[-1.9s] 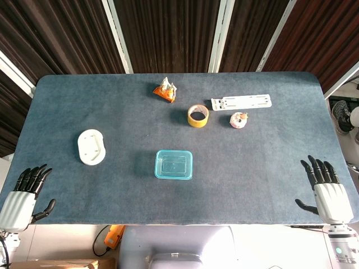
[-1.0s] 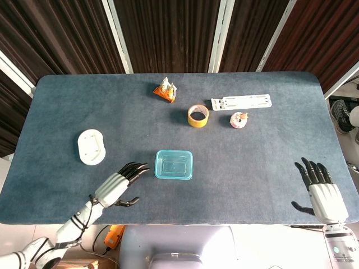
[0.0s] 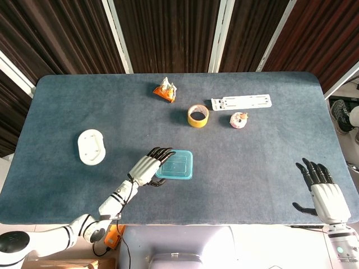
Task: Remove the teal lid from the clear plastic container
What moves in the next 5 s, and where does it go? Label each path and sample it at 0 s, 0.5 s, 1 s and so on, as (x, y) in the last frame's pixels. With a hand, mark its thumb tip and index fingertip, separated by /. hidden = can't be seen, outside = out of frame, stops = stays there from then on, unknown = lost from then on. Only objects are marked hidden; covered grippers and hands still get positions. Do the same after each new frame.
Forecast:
teal plastic lid: (174, 165) (174, 164) (178, 167) (183, 173) (190, 182) stops
clear plastic container: (174, 165) (174, 164) (178, 168) (183, 174) (190, 182) stops
left robot hand: (165, 179)/(175, 152) (163, 179)/(173, 151) (166, 182)/(177, 154) (171, 188)/(183, 159) (176, 195)/(190, 168) (177, 197)/(191, 169) (176, 199)/(190, 171) (176, 200)/(190, 172) (176, 200)/(190, 174) (175, 201)/(192, 178) (175, 202)/(192, 179)
right robot hand: (293, 203)/(296, 163) (293, 204)/(296, 164) (289, 204)/(290, 164) (271, 201)/(268, 164) (232, 195)/(224, 174) (205, 206)/(200, 194) (202, 204)/(198, 196) (204, 203)/(200, 195) (204, 201)/(200, 193) stops

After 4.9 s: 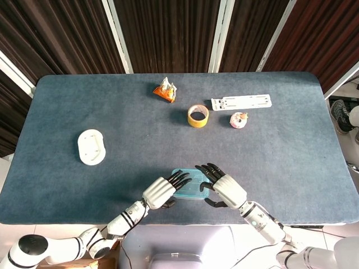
left robot hand: (175, 202)/(192, 179) (174, 201)/(191, 179) (174, 201)/(191, 180) (173, 202)/(190, 181) (172, 204)/(191, 183) (173, 206)/(192, 186) (173, 208)/(193, 190) (173, 210)/(194, 192) (173, 210)/(194, 192) (172, 210)/(194, 192) (172, 206)/(191, 187)
right robot hand: (205, 199)/(201, 191) (205, 199)/(201, 191) (205, 199)/(201, 190) (205, 198)/(201, 189) (205, 197)/(201, 188) (204, 195)/(201, 186) (203, 195)/(199, 186) (203, 192)/(200, 184) (202, 191)/(199, 184) (201, 188)/(201, 184) (203, 186)/(203, 183)

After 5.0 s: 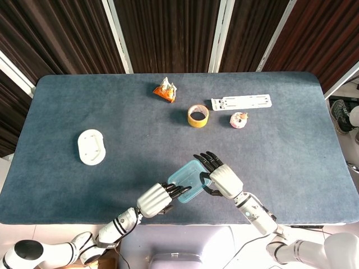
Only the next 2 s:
teal plastic lid: (190, 180) (191, 177) (210, 152) (237, 150) (229, 147)
left robot hand: (172, 206)/(191, 187) (168, 194)/(184, 173) (151, 178)/(162, 154) (136, 175)/(146, 150) (126, 177)/(135, 149)
right robot hand: (203, 186)/(203, 183) (203, 184)/(203, 182) (219, 168)/(220, 164) (243, 162)/(245, 160) (250, 178)/(236, 149)

